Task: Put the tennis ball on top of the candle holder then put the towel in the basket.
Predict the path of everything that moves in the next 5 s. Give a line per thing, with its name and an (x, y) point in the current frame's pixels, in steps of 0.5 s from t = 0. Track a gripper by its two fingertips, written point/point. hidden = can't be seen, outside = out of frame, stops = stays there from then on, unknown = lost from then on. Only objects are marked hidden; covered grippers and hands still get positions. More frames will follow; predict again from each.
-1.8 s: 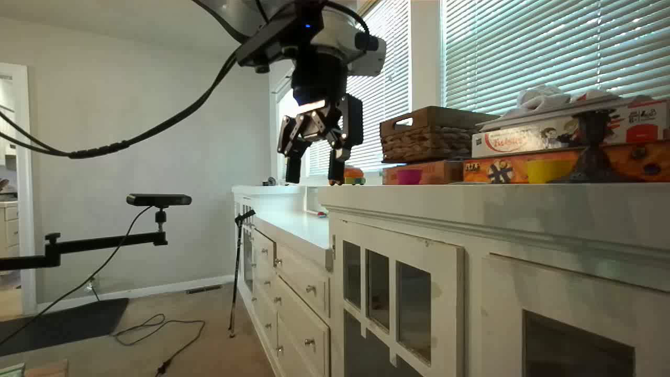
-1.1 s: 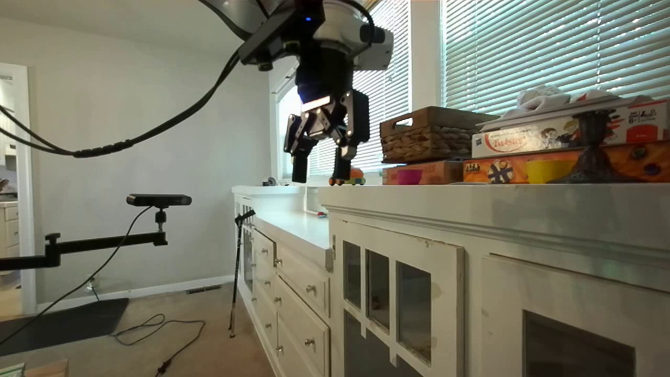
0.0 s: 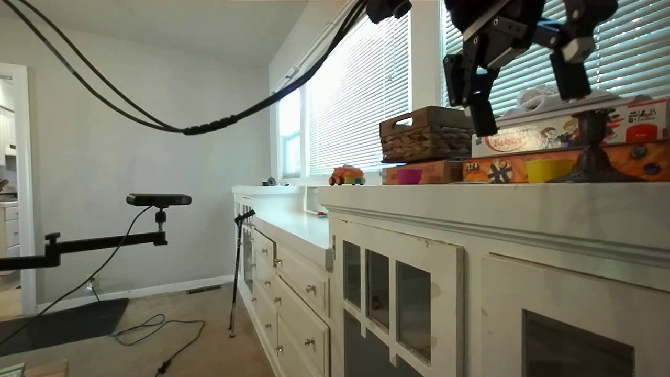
gripper: (578, 96)/(494, 134) outside/(578, 102) outside outside outside outside outside outside outside outside outside

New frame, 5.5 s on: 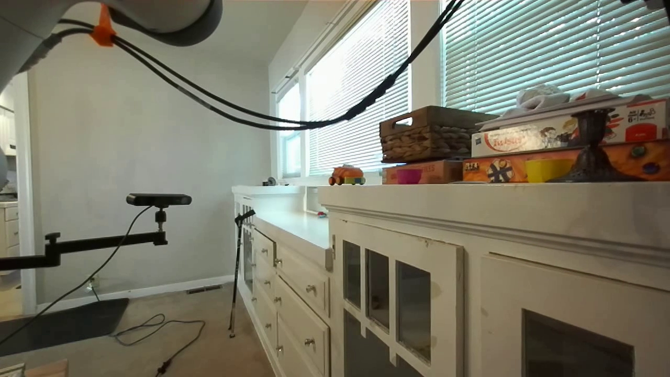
yellow tennis ball: hidden (643, 36) (598, 61) (589, 72) (589, 83) (596, 90) stops
gripper: outside outside/(616, 43) (633, 45)/(571, 65) (623, 56)/(564, 74) (624, 68)/(564, 85) (636, 65)/(556, 87) (645, 24)/(554, 58) (609, 14)/(534, 44) (585, 58)/(521, 76) (581, 88)/(519, 102) (574, 101)/(533, 110)

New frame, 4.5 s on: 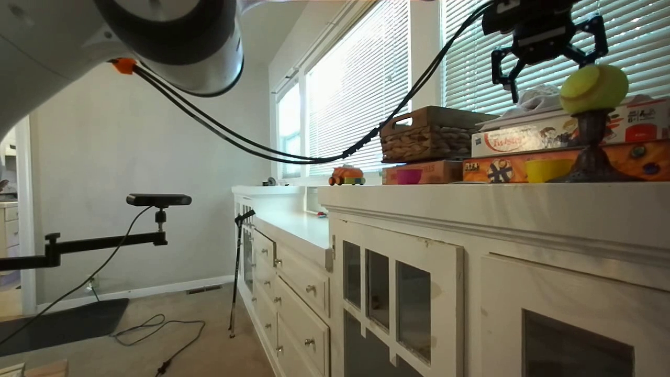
white patterned towel: (549, 104) (549, 104) (549, 104) (538, 94) (514, 80) (496, 74) (478, 69) (463, 68) (453, 77) (443, 86) (439, 94)
gripper: (581, 89)/(520, 103) (573, 101)/(534, 110) (556, 103)/(551, 105) (549, 65)/(546, 66) (518, 19)/(516, 21) (496, 1)/(493, 2) outside outside (436, 0)/(434, 1) (431, 23)/(429, 24) (434, 42)/(432, 43)

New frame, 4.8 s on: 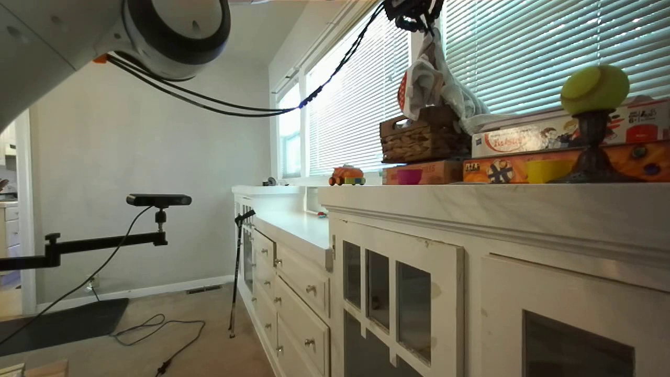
white patterned towel: (438, 91) (440, 98) (443, 105) (445, 110) (445, 110) (445, 110) (445, 110) (445, 110) (448, 107) (457, 100) (461, 96)
gripper: (432, 35)/(430, 36) (438, 52)/(436, 53) (445, 66)/(439, 70) (456, 54)/(432, 69) (492, 29)/(451, 55) (503, 68)/(458, 87) (503, 104)/(459, 118) (498, 121)/(465, 129) (486, 123)/(476, 125) (474, 88)/(471, 89) (464, 49)/(462, 50)

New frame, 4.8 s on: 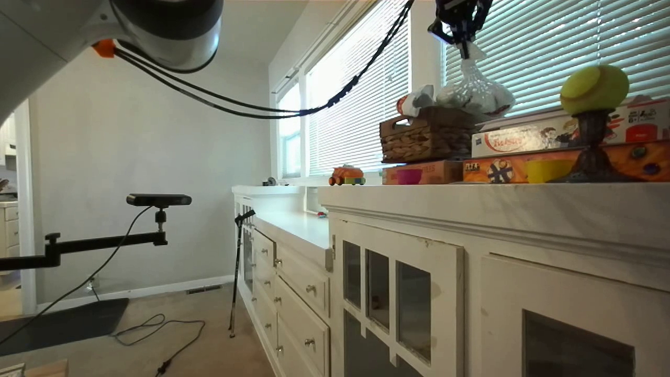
white patterned towel: (463, 95) (457, 96) (452, 97) (447, 99) (449, 99) stops
gripper: (470, 57)/(467, 58) (452, 50)/(450, 51) (427, 71)/(425, 72) (420, 92)/(417, 93) (443, 78)/(423, 88) (459, 44)/(426, 67) (444, 57)/(408, 76) (435, 67)/(399, 81) (430, 83)/(394, 93) (428, 105)/(398, 111) (420, 107)/(409, 109)

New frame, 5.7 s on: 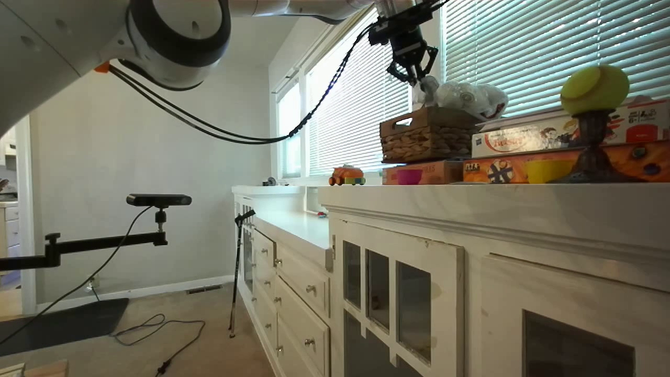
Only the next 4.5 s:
gripper: (423, 93)/(421, 94) (423, 102)/(421, 102) (428, 114)/(422, 117) (436, 95)/(413, 105) (447, 54)/(414, 72) (453, 59)/(418, 74) (464, 58)/(428, 65) (479, 56)/(442, 59) (481, 80)/(446, 78) (483, 92)/(448, 88)

